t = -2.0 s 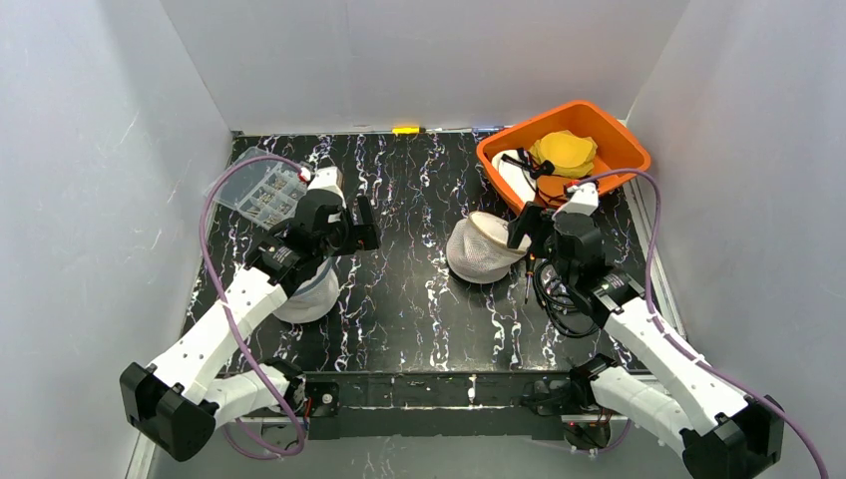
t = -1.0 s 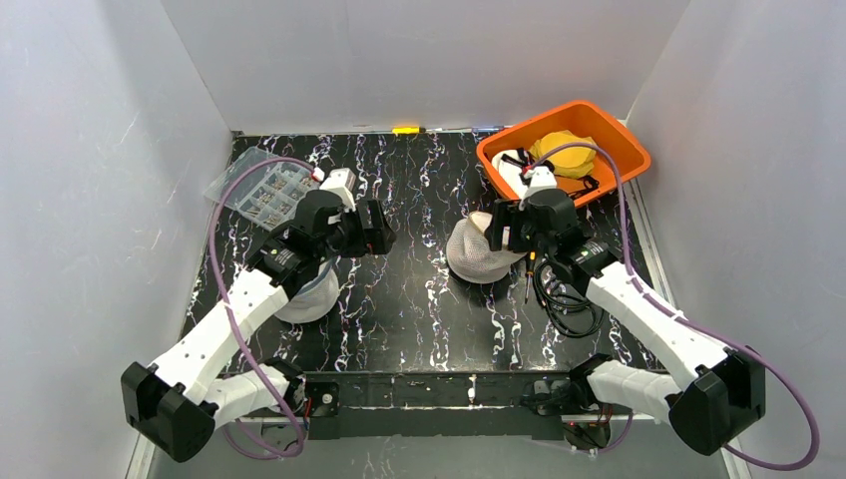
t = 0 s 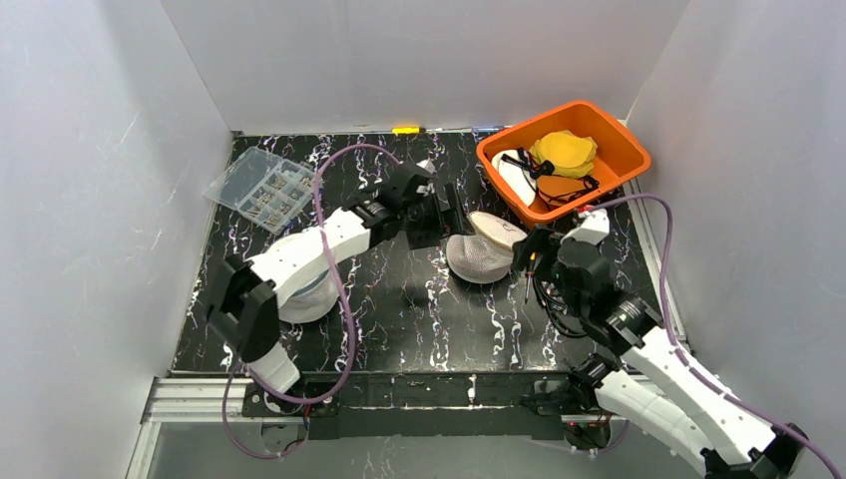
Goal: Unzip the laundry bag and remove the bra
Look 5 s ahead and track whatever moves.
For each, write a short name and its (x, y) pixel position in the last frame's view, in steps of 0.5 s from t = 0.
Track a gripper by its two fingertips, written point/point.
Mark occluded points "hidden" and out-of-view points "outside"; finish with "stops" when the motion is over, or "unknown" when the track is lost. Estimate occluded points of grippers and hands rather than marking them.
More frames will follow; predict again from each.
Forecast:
white mesh laundry bag with bra emblem: (485, 247) (486, 249) (485, 246) (459, 250) (432, 254) (435, 259) (445, 268) (452, 269) (470, 262) stops
robot's left gripper: (441, 243)/(474, 231) (461, 241)/(489, 228) (466, 239)/(468, 238) (425, 240)/(426, 239) (415, 240)/(417, 240) (428, 242)/(429, 242) (438, 249)/(438, 250) (441, 251)/(442, 252) (426, 252)/(442, 249) (416, 272)/(434, 256) (430, 281)/(447, 263)
robot's right gripper: (515, 243)/(551, 251) (520, 251)/(555, 258) (503, 256)/(537, 260) (489, 245)/(523, 249) (483, 239)/(505, 246) (477, 246)/(491, 249) (475, 257)/(486, 259) (479, 261)/(481, 261) (490, 254)/(490, 254) (490, 254)/(490, 254) (481, 257)/(481, 257)

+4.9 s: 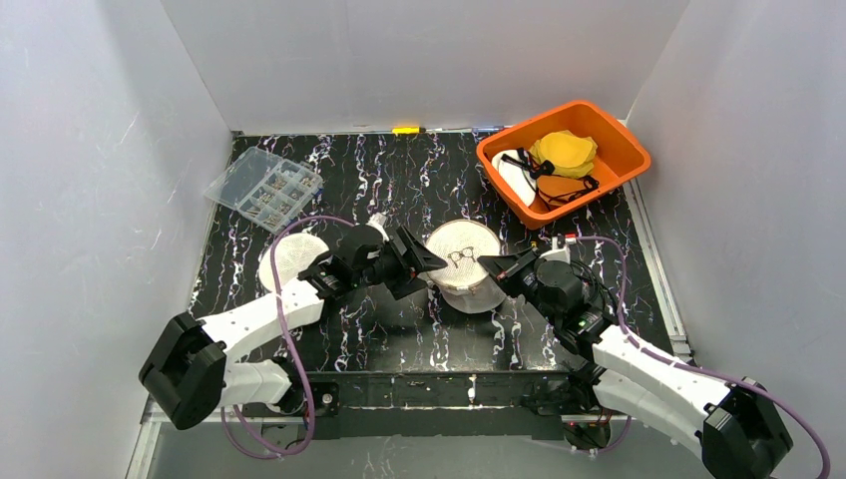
white mesh laundry bag with bra emblem: (465, 266) (464, 266) (461, 264) (444, 252) (435, 263) (429, 259) (422, 255) (417, 251) (412, 249) (408, 246) (404, 243)
robot's left gripper: (428, 282)/(446, 263) (438, 278)/(448, 267) (443, 271)/(444, 269) (429, 242)/(431, 241) (421, 253)/(422, 252) (407, 246)/(408, 244) (405, 241)/(406, 240) (406, 239)/(407, 237) (404, 237)/(404, 235) (400, 232)/(400, 230) (393, 224)/(394, 221)
robot's right gripper: (481, 258)/(481, 258) (481, 257)/(481, 257) (471, 250)/(486, 268) (473, 252)/(501, 253) (480, 266)/(509, 269) (491, 259)/(521, 264) (469, 255)/(500, 255) (442, 270)/(464, 261) (428, 272)/(445, 265) (420, 266)/(437, 259) (416, 260)/(430, 252)

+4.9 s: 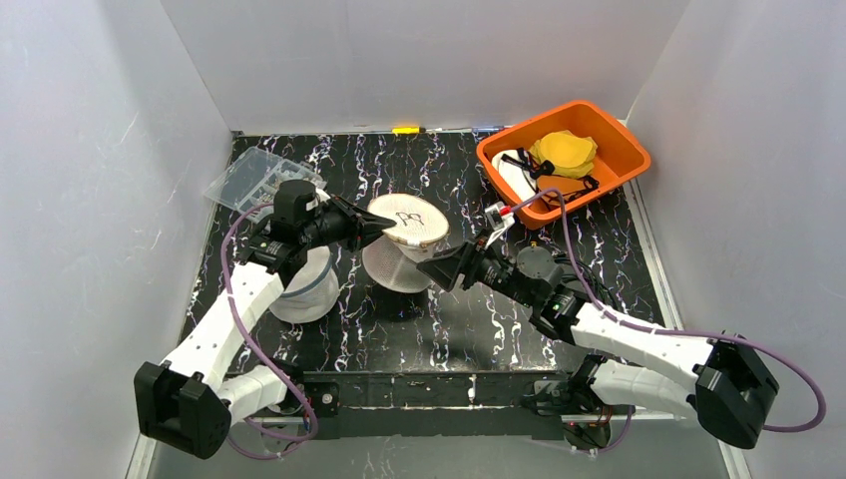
white mesh laundry bag with bra emblem: (404, 243) (404, 243) (403, 242) (403, 242) (403, 242) (403, 242) (403, 243) (413, 250) (443, 254) (455, 256) (450, 259)
robot's left gripper: (394, 224)/(395, 222) (392, 224)/(393, 221) (392, 223)/(392, 221) (391, 223)/(392, 221) (391, 223)/(392, 220) (391, 223)/(392, 220) (391, 223)/(392, 221) (398, 226)/(398, 224) (432, 238)/(433, 236) (423, 261)/(441, 242) (409, 282)/(430, 264)
robot's right gripper: (418, 263)/(433, 255) (410, 260)/(423, 253) (410, 254)/(421, 248) (410, 253)/(419, 247) (412, 250)/(418, 246) (415, 251)/(418, 249) (420, 252)/(420, 252) (438, 254)/(438, 254) (461, 274)/(461, 274) (466, 293)/(466, 293) (449, 294)/(449, 294)

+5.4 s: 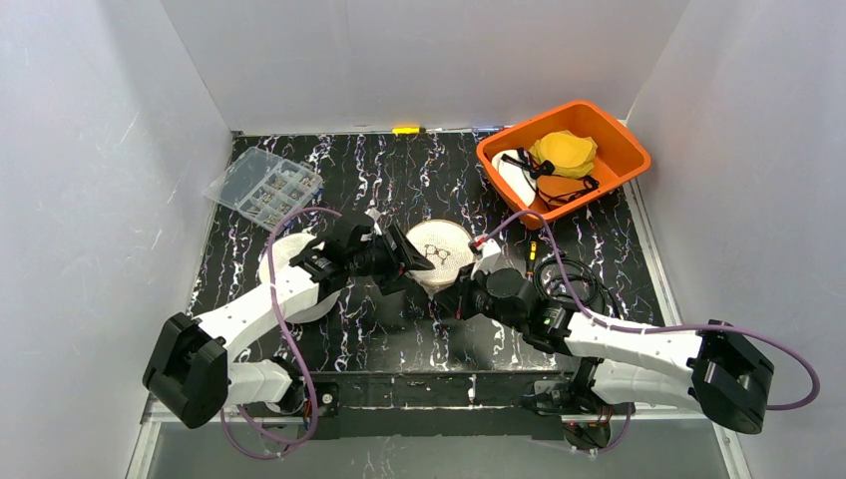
white mesh laundry bag with bra emblem: (440, 262) (439, 262) (445, 260) (454, 260) (462, 266) stops
robot's left gripper: (416, 282)/(433, 266) (420, 282)/(428, 274) (426, 278)/(428, 276) (443, 262)/(445, 261) (450, 266)/(452, 266) (433, 269)/(445, 268) (396, 281)/(424, 269) (427, 284)/(439, 277) (436, 279)/(440, 276) (439, 275)/(441, 274) (441, 259)/(443, 258)
robot's right gripper: (435, 294)/(435, 294) (435, 294)/(435, 294) (442, 292)/(442, 292) (466, 286)/(466, 286) (461, 296)/(461, 296) (455, 298)/(455, 298) (454, 295)/(454, 295) (446, 296)/(446, 296) (446, 296)/(446, 296) (457, 299)/(457, 299) (468, 293)/(468, 293)

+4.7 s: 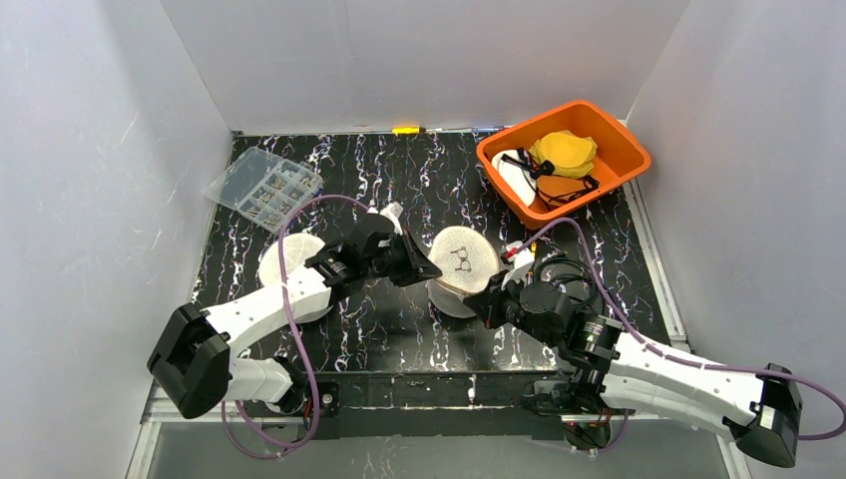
robot's left gripper: (438, 272)/(440, 271) (442, 258)/(444, 258) (435, 269)/(446, 266) (424, 290)/(451, 278) (429, 283)/(438, 276) (427, 280)/(429, 279) (425, 275)/(427, 275) (440, 248)/(441, 248) (411, 263)/(436, 255) (405, 288)/(433, 277) (421, 286)/(436, 278)
robot's right gripper: (466, 298)/(466, 298) (470, 292)/(470, 292) (468, 299)/(468, 299) (455, 299)/(455, 299) (446, 300)/(446, 300) (448, 303)/(448, 303) (467, 300)/(467, 300) (461, 296)/(461, 296) (450, 296)/(450, 296) (442, 296)/(442, 296) (439, 296)/(439, 296)

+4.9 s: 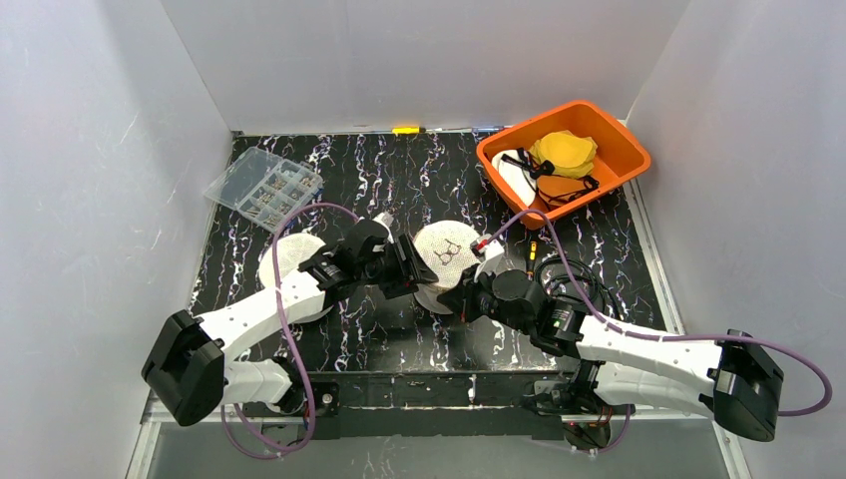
robot's left gripper: (419, 287)/(437, 278) (429, 278)/(431, 277) (431, 269)/(433, 269) (436, 266)/(440, 265) (402, 283)/(429, 272) (401, 300)/(426, 285) (419, 291)/(433, 281) (426, 280)/(428, 279) (422, 268)/(424, 267) (423, 271)/(434, 267) (399, 293)/(429, 282)
robot's right gripper: (439, 296)/(439, 296) (440, 296)/(440, 296) (464, 294)/(464, 294) (474, 297)/(474, 297) (460, 302)/(460, 302) (439, 306)/(439, 306) (438, 304)/(438, 304) (442, 302)/(442, 302) (464, 298)/(464, 298) (464, 303)/(464, 303) (451, 304)/(451, 304)

